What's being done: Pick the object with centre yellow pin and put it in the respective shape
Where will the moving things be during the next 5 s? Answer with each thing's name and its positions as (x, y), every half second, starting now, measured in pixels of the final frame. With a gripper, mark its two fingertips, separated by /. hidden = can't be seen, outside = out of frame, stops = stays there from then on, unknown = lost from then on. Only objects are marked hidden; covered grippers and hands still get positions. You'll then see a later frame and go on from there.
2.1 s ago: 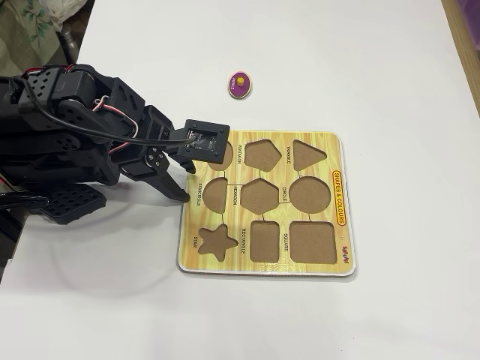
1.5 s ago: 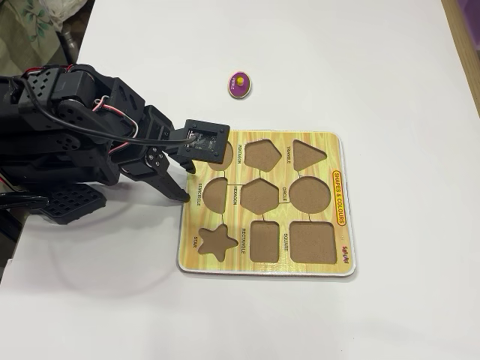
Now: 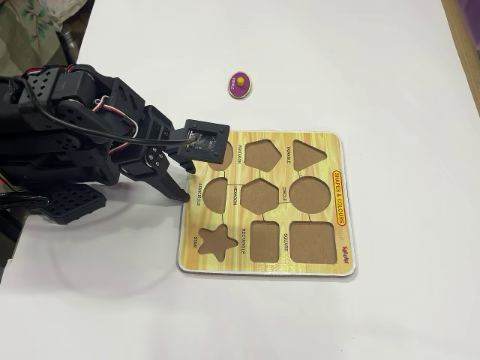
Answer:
gripper: (190, 178)/(185, 200) (190, 178)/(185, 200) (190, 178)/(185, 200) (179, 174)/(173, 196) (202, 156)/(196, 179) (226, 114)/(228, 136) (216, 88)/(214, 108) (226, 65)/(226, 84) (235, 67)/(236, 86) (232, 82)/(232, 100) (231, 83)/(232, 101)

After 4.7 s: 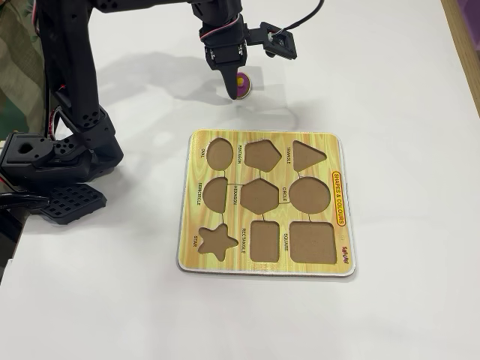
gripper: (231, 83)/(232, 101) (233, 85)/(233, 102) (237, 87)/(237, 105) (237, 87)/(237, 105) (239, 83)/(239, 100) (245, 77)/(246, 95) (244, 79)/(245, 96) (244, 79)/(245, 97) (238, 82)/(239, 93) (237, 82)/(238, 89) (237, 82)/(238, 89)

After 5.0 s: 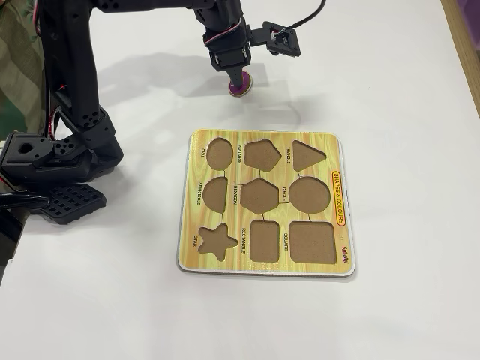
purple oval piece with yellow pin: (240, 84) (240, 81) (241, 84) (238, 95) (230, 109) (228, 129) (219, 147) (213, 151) (213, 151) (212, 154) (217, 153)
gripper: (237, 82)/(238, 89) (237, 81)/(237, 85) (238, 82)/(238, 85) (236, 96)/(235, 100) (222, 108)/(222, 112) (230, 129)/(231, 132) (212, 149)/(214, 153) (212, 149)/(214, 153) (212, 149)/(214, 153) (208, 154)/(210, 158) (214, 151)/(216, 154)

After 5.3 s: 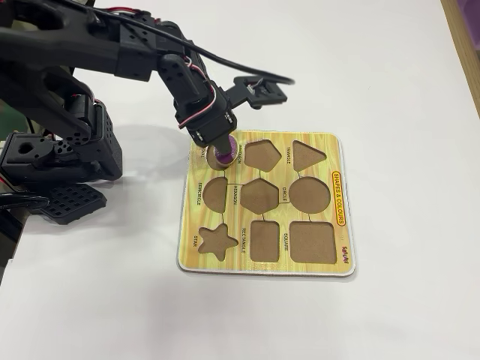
gripper: (223, 149)/(225, 152) (219, 153)/(221, 157) (218, 152)/(220, 155) (218, 151)/(220, 154) (218, 151)/(219, 155) (212, 148)/(219, 161) (222, 136)/(233, 155) (234, 118)/(246, 138) (239, 112)/(248, 134) (230, 132)/(228, 159) (229, 140)/(226, 167)

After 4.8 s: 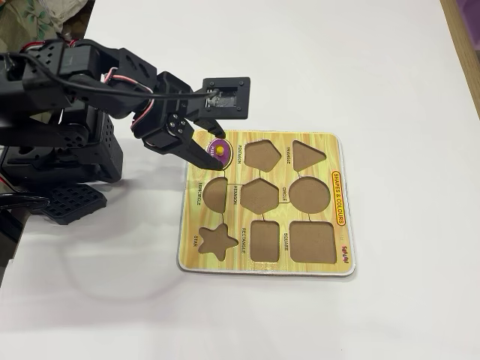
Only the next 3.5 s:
gripper: (229, 138)/(226, 165) (231, 151)/(227, 179) (216, 162)/(211, 188) (207, 166)/(202, 191) stops

